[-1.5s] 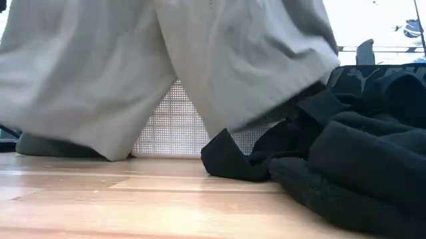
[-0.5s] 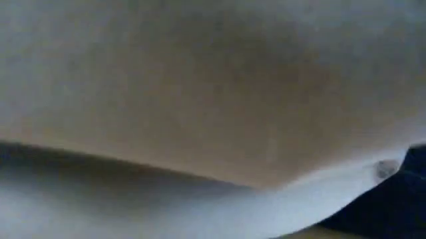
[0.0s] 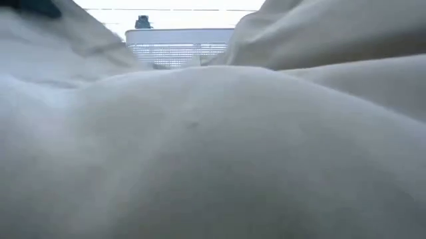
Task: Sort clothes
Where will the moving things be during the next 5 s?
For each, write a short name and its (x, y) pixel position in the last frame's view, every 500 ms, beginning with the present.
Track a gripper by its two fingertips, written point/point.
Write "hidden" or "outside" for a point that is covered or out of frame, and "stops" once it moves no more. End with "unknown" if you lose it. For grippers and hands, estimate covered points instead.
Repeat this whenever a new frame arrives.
beige shorts: (213, 136) (216, 140) (219, 145) (220, 146) (219, 145) (218, 146) (124, 103) (89, 107) (77, 118) stops
left gripper: (60, 15)/(53, 19) (72, 26)/(60, 11) (84, 38)/(68, 3) outside outside outside outside outside outside outside outside
right gripper: outside outside outside outside (369, 53)/(376, 54) (375, 47)/(382, 49) outside outside (31, 48)/(39, 66) (27, 29)/(42, 55) (29, 3)/(43, 21)

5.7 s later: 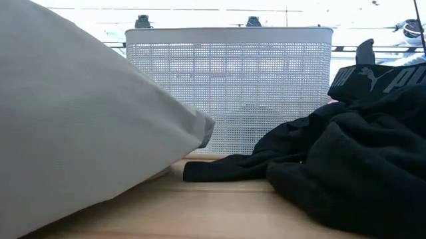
beige shorts: (75, 118) (75, 118) (75, 118) (75, 118) (75, 118) (74, 119) (72, 119) (72, 121) (63, 106) (81, 72) (134, 37)
black Puma underwear: (346, 153) (346, 153) (346, 153) (346, 153) (346, 153) (346, 153) (346, 154) (334, 161) (325, 162) stops
right gripper: outside outside outside outside outside (186, 18)/(194, 44) (152, 64)/(196, 127) (123, 94)/(143, 149) (97, 81)/(104, 101) (67, 27)/(70, 33) outside

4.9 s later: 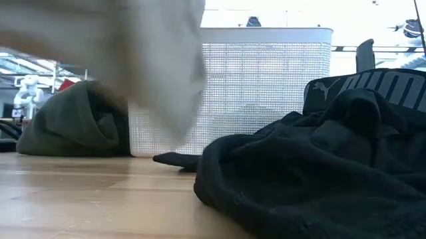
beige shorts: (123, 43) (176, 13) (208, 17) (214, 74) (213, 102) (210, 107) (211, 109) (211, 110) stops
white mesh basket: (229, 92) (229, 92) (229, 92) (229, 92) (222, 93) (217, 93) (217, 93) stops
olive green garment: (85, 118) (85, 118) (85, 118) (85, 118) (79, 118) (75, 118) stops
left gripper: outside outside outside (203, 76)/(198, 80) (199, 76)/(186, 85) (198, 73)/(170, 90) outside outside outside outside outside
right gripper: outside outside outside (233, 78)/(237, 81) (224, 75)/(237, 86) (215, 71)/(240, 89) (221, 75)/(242, 87) (212, 86)/(228, 92) (193, 119)/(203, 123) (200, 96)/(210, 98) (206, 70)/(214, 72)

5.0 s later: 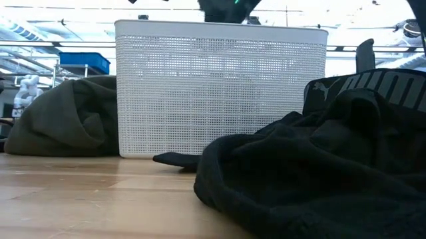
pink shirt with tag: hidden hidden hidden hidden hidden (341, 105) (346, 70) (356, 53) (363, 43) (342, 51) (321, 59)
right gripper: (206, 70)/(214, 72) (264, 7)/(272, 14) (296, 81)/(323, 83) (303, 115)/(338, 115) (323, 114)/(332, 113) (324, 76)/(330, 75) outside outside outside outside outside

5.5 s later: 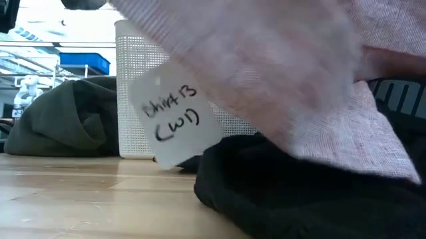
pink shirt with tag: (300, 66) (303, 66) (281, 64) (261, 73) (241, 90) (221, 106) (213, 115) (213, 116) (213, 113) (213, 109) (213, 104)

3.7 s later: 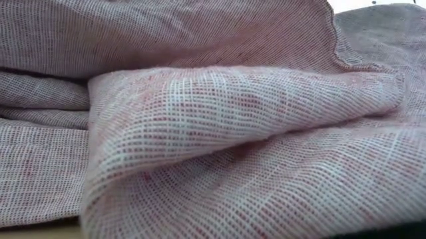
pink shirt with tag: (213, 116) (213, 111) (213, 107) (223, 94) (276, 49) (263, 45) (214, 66) (207, 82) (210, 87) stops

